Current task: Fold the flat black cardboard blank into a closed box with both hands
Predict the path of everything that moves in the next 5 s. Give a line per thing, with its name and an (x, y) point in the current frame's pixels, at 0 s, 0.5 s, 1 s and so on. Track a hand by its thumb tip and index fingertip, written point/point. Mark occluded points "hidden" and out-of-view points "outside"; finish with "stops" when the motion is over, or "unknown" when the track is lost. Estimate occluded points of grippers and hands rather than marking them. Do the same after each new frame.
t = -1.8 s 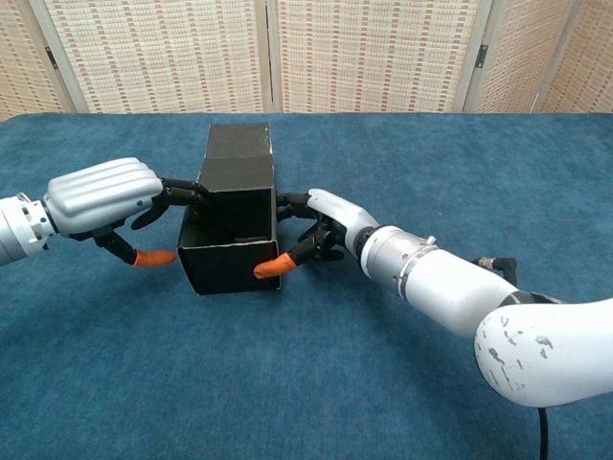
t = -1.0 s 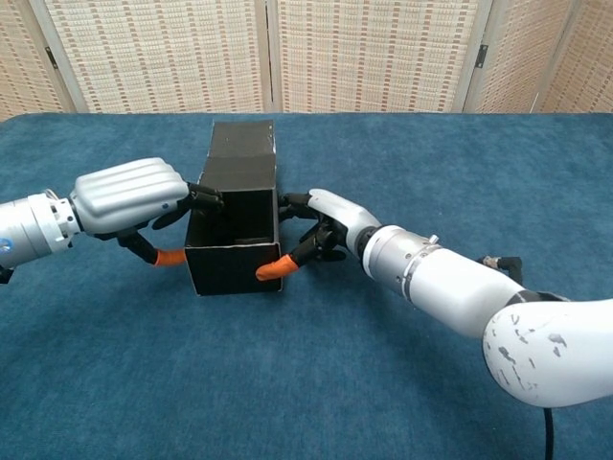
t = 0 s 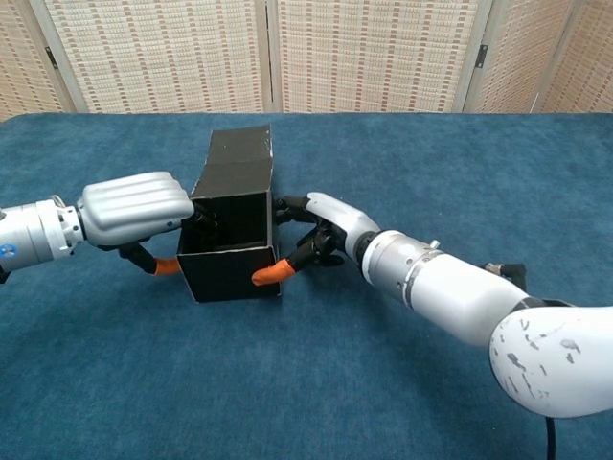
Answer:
black cardboard box: (232, 220) (233, 214) (238, 204) (233, 199) (229, 211) (232, 213) (234, 214) (234, 214) (234, 214) (238, 212) (243, 206)
left robot hand: (191, 264)/(216, 227) (188, 252)/(212, 211) (178, 216)/(213, 178) (158, 191)/(202, 115) (147, 176)/(180, 95) (139, 213)/(169, 138) (140, 242)/(165, 174) (160, 256)/(181, 190) (184, 261)/(201, 191) (198, 258)/(208, 190) (207, 253)/(215, 194)
right robot hand: (252, 279)/(266, 205) (250, 271)/(267, 201) (252, 258)/(271, 191) (245, 254)/(264, 188) (248, 274)/(262, 191) (298, 223)/(301, 132) (335, 173)/(333, 75) (350, 150)/(348, 50) (356, 181)/(351, 83) (358, 220)/(347, 124) (357, 229)/(348, 133)

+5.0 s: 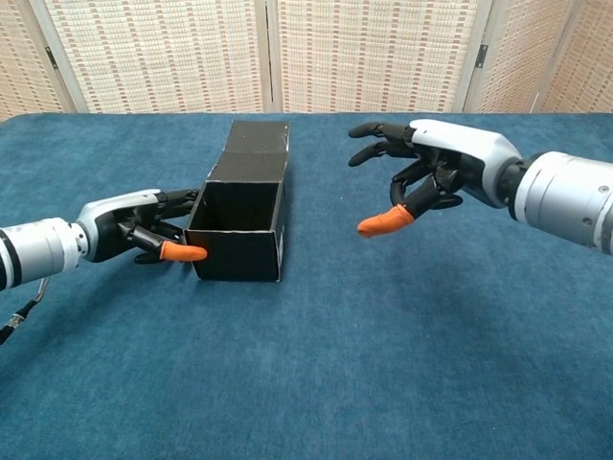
black cardboard box: (243, 206) (237, 175) (248, 154) (262, 163) (240, 202) (222, 224) (218, 230) (219, 234) (222, 231) stops
left robot hand: (207, 253)/(215, 194) (197, 226)/(202, 162) (201, 213)/(207, 141) (213, 226)/(225, 148) (202, 238)/(216, 170) (180, 248)/(206, 175) (150, 253)/(186, 175) (111, 235)/(144, 152) (95, 223)/(128, 138) (93, 222)/(127, 137) (57, 207)/(84, 118)
right robot hand: (357, 229)/(348, 133) (351, 200)/(356, 131) (317, 151)/(329, 106) (246, 94)/(261, 67) (213, 127)/(226, 90) (216, 192)/(214, 128) (218, 213)/(209, 141) (227, 235)/(203, 162) (234, 242)/(211, 192) (237, 240)/(223, 206) (296, 196)/(277, 136)

